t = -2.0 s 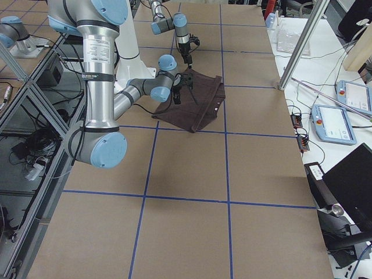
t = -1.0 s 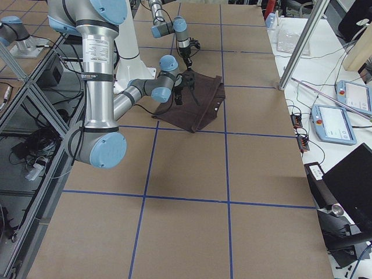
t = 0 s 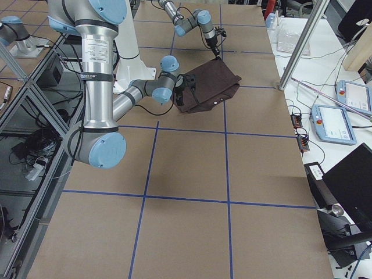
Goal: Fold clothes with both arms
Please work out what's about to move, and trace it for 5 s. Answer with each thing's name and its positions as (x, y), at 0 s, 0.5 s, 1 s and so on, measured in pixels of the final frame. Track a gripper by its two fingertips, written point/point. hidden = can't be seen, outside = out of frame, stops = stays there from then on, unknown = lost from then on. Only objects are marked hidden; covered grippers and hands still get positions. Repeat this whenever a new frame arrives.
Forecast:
dark brown T-shirt: (207, 87) (213, 87) (217, 87) stops
robot's left gripper: (219, 59)/(219, 59) (237, 66)/(237, 66) (246, 70)/(246, 70) (250, 68)/(251, 70) (248, 53)/(251, 59) (236, 44)/(237, 50) (230, 45)/(231, 50) (229, 47)/(230, 52) stops
robot's right gripper: (182, 91)/(182, 104) (183, 91)/(183, 104) (184, 91)/(183, 105) (184, 91)/(184, 105) (189, 90)/(188, 103) (189, 86)/(189, 96) (185, 86)/(185, 95) (183, 91)/(182, 99) (182, 94)/(181, 101) (184, 96)/(183, 104) (186, 103)/(185, 111)

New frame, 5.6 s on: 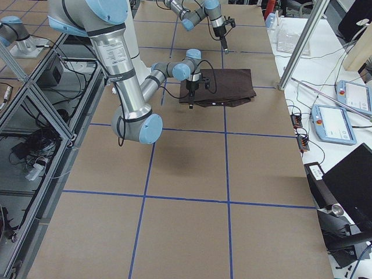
robot's left gripper: (226, 49)/(227, 54) (223, 48)/(224, 53) (222, 43)/(222, 47) (223, 39)/(223, 42) (224, 38)/(224, 41) (224, 38)/(224, 41) (224, 38)/(224, 41) (224, 38)/(224, 41) (222, 39)/(222, 42) (210, 50)/(213, 53) (196, 61)/(201, 64)
robot's right gripper: (192, 100)/(191, 108) (199, 93)/(199, 101) (216, 92)/(217, 101) (225, 93)/(227, 101) (224, 95)/(226, 104) (225, 97)/(227, 105) (228, 100)/(230, 109) (232, 105)/(234, 113) (232, 97)/(234, 107) (219, 85)/(220, 95) (208, 79)/(207, 89)

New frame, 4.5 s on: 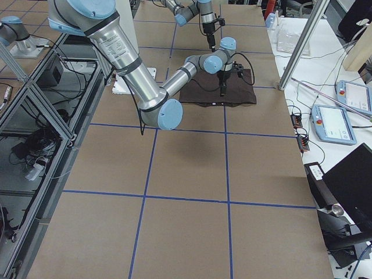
robot's left gripper: (211, 49)/(214, 52) (197, 60)/(203, 63) (186, 65)/(192, 69) (183, 66)/(188, 71) (182, 66)/(188, 71) (182, 67)/(187, 71) (180, 68)/(185, 73) (181, 70)/(184, 73) (181, 70)/(183, 72) (182, 70)/(182, 70) (182, 69)/(182, 69)
robot's right gripper: (220, 86)/(221, 96) (208, 79)/(208, 90) (205, 78)/(204, 89) (205, 79)/(203, 89) (205, 79)/(203, 89) (205, 79)/(203, 89) (205, 79)/(204, 89) (205, 79)/(204, 89) (205, 79)/(203, 90) (205, 79)/(203, 90) (202, 82)/(199, 92)

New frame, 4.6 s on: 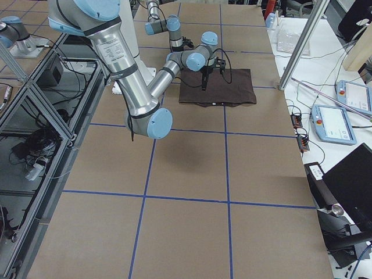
dark brown T-shirt: (217, 87) (217, 87) (217, 87) (217, 87) (217, 87) (217, 87) (217, 87) (217, 87) (217, 87) (214, 86) (208, 84)
robot's left gripper: (182, 69)/(182, 70) (181, 69)/(182, 69) (181, 69)/(181, 69) (181, 69)/(181, 69) (181, 69)/(181, 69) (181, 69)/(181, 69) (181, 69)/(181, 69) (181, 69)/(181, 69) (181, 69)/(181, 69) (179, 66)/(180, 67) (169, 61)/(170, 61)
robot's right gripper: (205, 79)/(203, 90) (200, 82)/(197, 93) (192, 85)/(185, 95) (187, 93)/(179, 102) (187, 96)/(180, 104) (187, 96)/(180, 104) (187, 97)/(181, 103) (186, 98)/(182, 102) (185, 98)/(185, 98) (185, 94)/(185, 94) (175, 86)/(174, 87)

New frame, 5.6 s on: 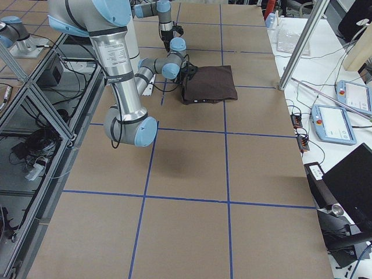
dark brown T-shirt: (205, 83) (210, 83) (214, 83) (217, 83) stops
robot's left gripper: (171, 58)/(171, 58) (188, 52)/(188, 52) (209, 56)/(209, 56) (233, 57)/(236, 59) (236, 53)/(241, 57) (233, 42)/(236, 46) (230, 12)/(229, 18) outside/(226, 1) outside/(225, 1) outside outside
robot's right gripper: (181, 84)/(181, 84) (202, 81)/(202, 82) (220, 84)/(220, 84) (233, 87)/(231, 89) (244, 83)/(236, 92) (250, 94)/(244, 105) (250, 131)/(249, 146) (237, 167)/(237, 186) (228, 179)/(228, 199) (219, 172)/(216, 192) (202, 172)/(197, 193)

